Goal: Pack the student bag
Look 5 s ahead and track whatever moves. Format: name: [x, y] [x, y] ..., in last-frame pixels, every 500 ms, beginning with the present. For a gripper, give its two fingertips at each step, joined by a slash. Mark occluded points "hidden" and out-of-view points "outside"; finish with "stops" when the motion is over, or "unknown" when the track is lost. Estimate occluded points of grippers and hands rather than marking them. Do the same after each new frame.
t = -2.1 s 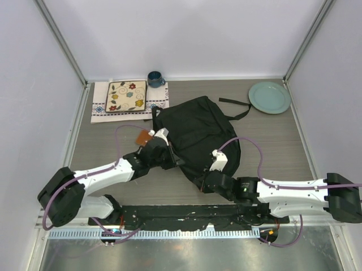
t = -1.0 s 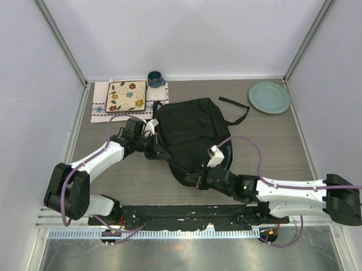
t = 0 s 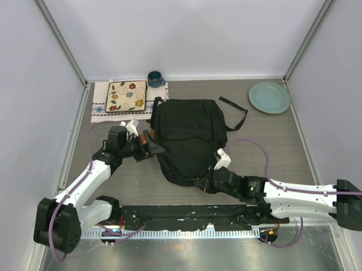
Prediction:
robot's left gripper: [153, 154]/[164, 150] [153, 155]/[164, 151] [154, 157]/[165, 152] [159, 160]/[169, 155] [163, 161]/[173, 157] [169, 162]/[173, 160] [164, 163]/[165, 163] [164, 162]/[164, 162] [165, 162]/[165, 162] [164, 162]/[165, 162] [160, 163]/[170, 160]
robot's right gripper: [195, 184]/[196, 184] [199, 195]/[199, 195] [206, 194]/[206, 194] [204, 197]/[209, 195] [206, 193]/[215, 191] [222, 172]/[233, 175] [227, 164]/[242, 168] [199, 182]/[208, 181] [197, 192]/[197, 192] [210, 194]/[210, 194] [208, 196]/[208, 196]

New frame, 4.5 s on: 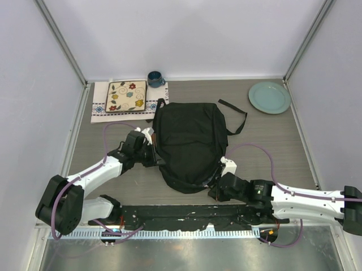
robot's left gripper: [164, 162]/[165, 162] [160, 163]/[170, 161] [158, 159]/[170, 156] [170, 149]/[184, 148] [185, 157]/[199, 156] [197, 161]/[210, 161] [202, 161]/[215, 160] [198, 161]/[212, 161] [190, 160]/[204, 161] [167, 165]/[184, 167] [184, 162]/[200, 164]
robot's right gripper: [210, 194]/[210, 194] [208, 196]/[209, 196] [209, 187]/[220, 188] [228, 156]/[243, 161] [230, 141]/[244, 147] [219, 142]/[228, 145] [223, 143]/[224, 143] [222, 144]/[231, 148] [210, 158]/[219, 160] [206, 167]/[215, 169] [219, 160]/[229, 163]

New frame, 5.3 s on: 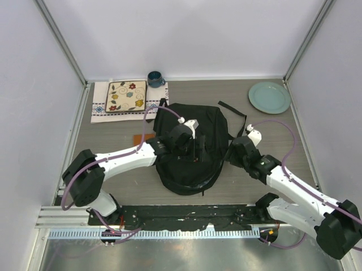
robot's left gripper: [195, 158]/[210, 159] [202, 156]/[215, 156] [206, 157]/[219, 157] [208, 157]/[221, 157] [212, 159]/[224, 159] [214, 161]/[225, 162] [215, 156]/[221, 157] [215, 156]/[221, 156] [216, 154]/[226, 155] [220, 152]/[220, 152] [214, 150]/[215, 150]
robot's right gripper: [225, 154]/[234, 158] [221, 148]/[230, 151] [221, 151]/[229, 153] [223, 152]/[228, 152] [227, 151]/[227, 151] [227, 152]/[228, 152] [227, 153]/[228, 153] [228, 153]/[228, 153] [229, 156]/[229, 156] [229, 155]/[229, 155] [223, 152]/[225, 153]

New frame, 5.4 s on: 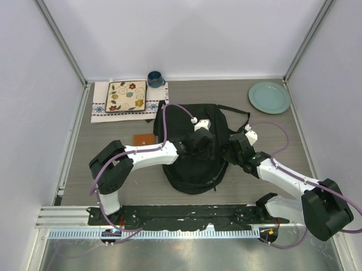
black backpack: [192, 146] [194, 145] [196, 144] [196, 142] [197, 141] stops
robot's left gripper: [206, 153]/[216, 154] [199, 148]/[210, 149] [203, 155]/[212, 156] [208, 153]/[215, 154] [210, 152]/[217, 153] [203, 155]/[213, 158] [207, 118]/[221, 121] [204, 118]/[217, 121] [205, 119]/[217, 122] [206, 120]/[217, 123] [207, 122]/[217, 125]
robot's right gripper: [224, 154]/[226, 155] [225, 148]/[229, 150] [228, 141]/[231, 145] [228, 133]/[230, 137] [225, 130]/[225, 130] [229, 138]/[229, 138] [229, 138]/[230, 140] [224, 132]/[226, 135] [226, 130]/[229, 134] [226, 127]/[228, 131] [223, 125]/[225, 129]

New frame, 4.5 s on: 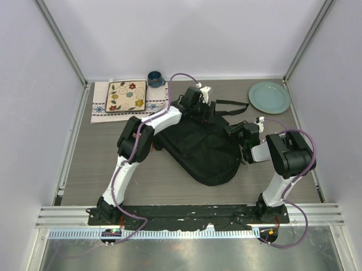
black backpack: [199, 142] [199, 141] [200, 141] [201, 143] [201, 146] [200, 150] [200, 150] [200, 149] [200, 148] [200, 148] [200, 154]
robot's left gripper: [206, 120]/[217, 123] [207, 122]/[217, 125] [207, 121]/[216, 124] [209, 123]/[217, 126] [211, 125]/[219, 127] [213, 129]/[221, 131] [213, 129]/[221, 131] [213, 129]/[221, 130] [212, 127]/[220, 129] [211, 127]/[219, 128] [218, 133]/[225, 135]
robot's right gripper: [226, 127]/[228, 130] [223, 125]/[225, 129] [222, 126]/[223, 126] [226, 129]/[226, 129] [228, 133]/[228, 134] [228, 141]/[229, 141] [235, 153]/[235, 153] [227, 143]/[230, 147] [223, 138]/[226, 142] [224, 140]/[224, 140] [231, 146]/[231, 146]

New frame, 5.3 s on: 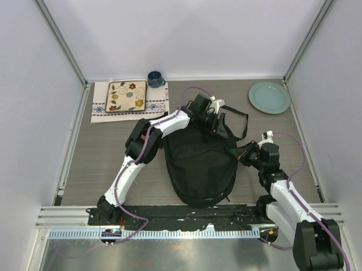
robot's left gripper: [219, 136]/[226, 137] [219, 136]/[226, 137] [215, 131]/[223, 132] [215, 131]/[223, 132] [216, 131]/[223, 132] [216, 131]/[223, 132] [215, 130]/[224, 131] [207, 129]/[219, 130] [200, 126]/[213, 128] [185, 129]/[200, 131] [173, 137]/[190, 140]
robot's right gripper: [231, 150]/[231, 151] [232, 160]/[233, 162] [237, 165]/[238, 166] [234, 160]/[235, 161] [230, 162]/[231, 163] [235, 160]/[237, 162] [236, 158]/[238, 160] [236, 156]/[239, 158] [232, 154]/[235, 157] [228, 160]/[231, 163] [229, 162]/[233, 164]

